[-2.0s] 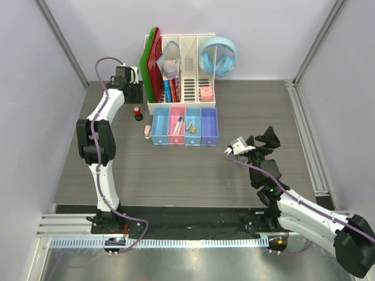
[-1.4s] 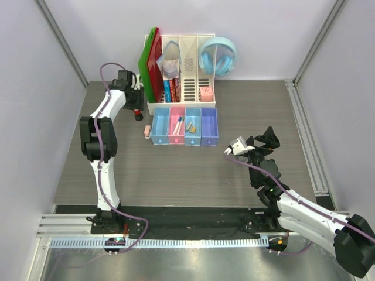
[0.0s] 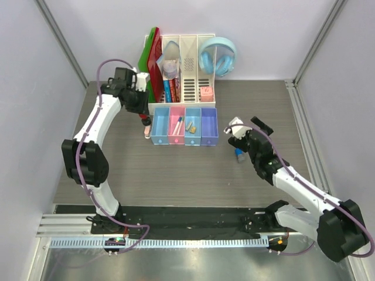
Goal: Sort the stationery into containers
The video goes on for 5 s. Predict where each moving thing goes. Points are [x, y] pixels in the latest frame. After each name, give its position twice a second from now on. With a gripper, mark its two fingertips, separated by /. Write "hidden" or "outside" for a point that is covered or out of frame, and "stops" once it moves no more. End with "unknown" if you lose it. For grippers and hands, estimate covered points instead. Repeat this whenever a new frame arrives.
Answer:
red-capped black stamp: [145, 119] [162, 116] stops
robot's left gripper: [143, 112]/[148, 113] [160, 109]/[165, 111] [160, 109]/[165, 111] [161, 109]/[166, 111] [161, 110]/[166, 112] [160, 109]/[168, 113] [159, 110]/[167, 114] [157, 107]/[166, 111] [157, 106]/[166, 110] [173, 107]/[182, 112] [191, 120]/[196, 126]
robot's right gripper: [244, 136]/[260, 122] [241, 138]/[256, 124] [237, 143]/[250, 129] [232, 143]/[245, 130] [234, 144]/[246, 131] [238, 157]/[250, 144] [238, 164]/[249, 151] [237, 163]/[246, 155] [239, 161]/[245, 156] [238, 153]/[242, 146] [233, 144]/[236, 137]

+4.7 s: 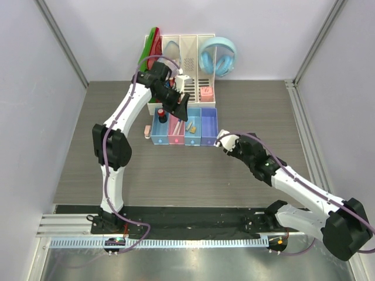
blue-capped grey stamp: hidden hidden [209, 136] [204, 136] [199, 136] hidden hidden hidden hidden hidden [193, 136]
robot's left gripper: [181, 115]/[188, 120] [194, 122]/[199, 127] [195, 122]/[197, 129] [200, 125]/[200, 133] [203, 128]/[202, 136] [207, 127]/[205, 135] [206, 129]/[204, 137] [206, 130]/[204, 136] [207, 132]/[206, 136] [207, 133]/[206, 137] [202, 135]/[202, 138]
robot's right gripper: [237, 147]/[241, 140] [222, 139]/[225, 131] [212, 146]/[215, 138] [211, 147]/[214, 139] [205, 147]/[207, 139] [207, 145]/[209, 137] [208, 142]/[211, 133] [208, 141]/[211, 132] [208, 141]/[210, 132] [208, 142]/[211, 132] [208, 145]/[216, 123]

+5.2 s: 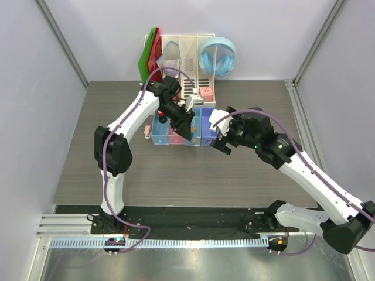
blue-capped grey stamp: [193, 136] [169, 127] [162, 126] [161, 129] stops
robot's left gripper: [190, 136]/[191, 139] [167, 126]/[171, 129] [160, 123]/[164, 126] [159, 128]/[163, 131] [158, 129]/[164, 133] [158, 129]/[165, 133] [147, 114]/[161, 123] [137, 125]/[153, 133] [135, 129]/[152, 136] [135, 130]/[151, 136] [132, 129]/[149, 134]
robot's right gripper: [215, 142]/[224, 120] [222, 142]/[233, 121] [222, 142]/[234, 121] [222, 142]/[234, 121] [222, 141]/[234, 121] [222, 141]/[234, 120] [223, 141]/[235, 120] [225, 139]/[239, 119] [224, 140]/[237, 121] [223, 140]/[237, 122] [223, 137]/[237, 120]

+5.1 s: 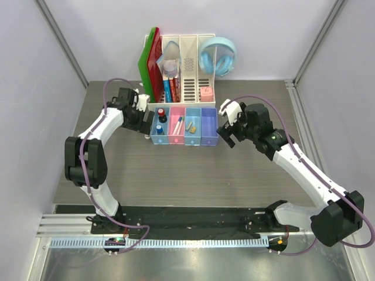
small pink eraser: [148, 132] [148, 132] [148, 132] [148, 132] [144, 132] [140, 132] [136, 138] [132, 145] [134, 146] [150, 137] [187, 125]
robot's left gripper: [133, 128]/[149, 133] [136, 131]/[152, 135] [140, 128]/[150, 130] [146, 130]/[151, 131] [148, 132]/[150, 133] [139, 132]/[141, 133] [129, 138]/[131, 140] [128, 145]/[130, 147] [130, 147]/[132, 149] [143, 139]/[145, 141] [187, 119]/[188, 121]
robot's right gripper: [223, 136]/[237, 120] [223, 136]/[237, 120] [223, 136]/[237, 120] [223, 135]/[238, 119] [213, 110]/[229, 94] [185, 81]/[200, 69] [170, 78]/[184, 65] [164, 73]/[178, 60] [165, 79]/[179, 66] [203, 96]/[218, 80] [252, 132]/[270, 117]

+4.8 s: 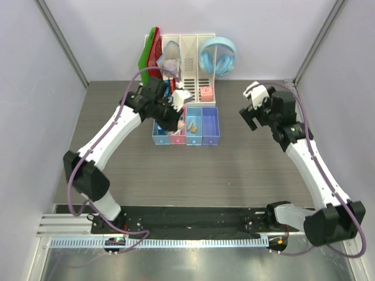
small pink eraser: [178, 127] [206, 121] [209, 120] [214, 125] [212, 127] [211, 130] [209, 134] stops
robot's left gripper: [175, 127]/[176, 129] [204, 121]/[205, 123] [207, 120]/[209, 122] [212, 125]/[213, 127] [210, 127]/[211, 129] [210, 131]/[212, 133] [209, 127]/[214, 137] [204, 96]/[216, 111] [171, 66]/[189, 76] [164, 56]/[183, 64] [156, 53]/[176, 60]
robot's right gripper: [248, 117]/[266, 103] [254, 137]/[273, 123] [258, 136]/[278, 123] [258, 137]/[278, 124] [258, 137]/[278, 124] [258, 137]/[278, 124] [258, 137]/[278, 124] [258, 137]/[278, 124] [258, 139]/[277, 126] stops

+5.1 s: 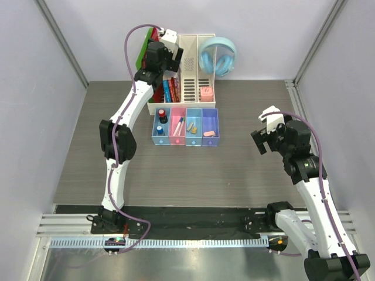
clear round jar of paper clips: [170, 69] [170, 69] hidden hidden hidden hidden hidden hidden hidden [208, 114] [209, 117]
robot's left gripper: [156, 53]/[176, 60] [159, 54]/[179, 60] [164, 63]/[182, 68] [166, 64]/[182, 69] [166, 63]/[181, 68] [165, 61]/[180, 66] [167, 64]/[178, 68] [173, 69]/[184, 74] [202, 90]/[211, 97] [206, 107]/[214, 113] [208, 110]/[216, 116]

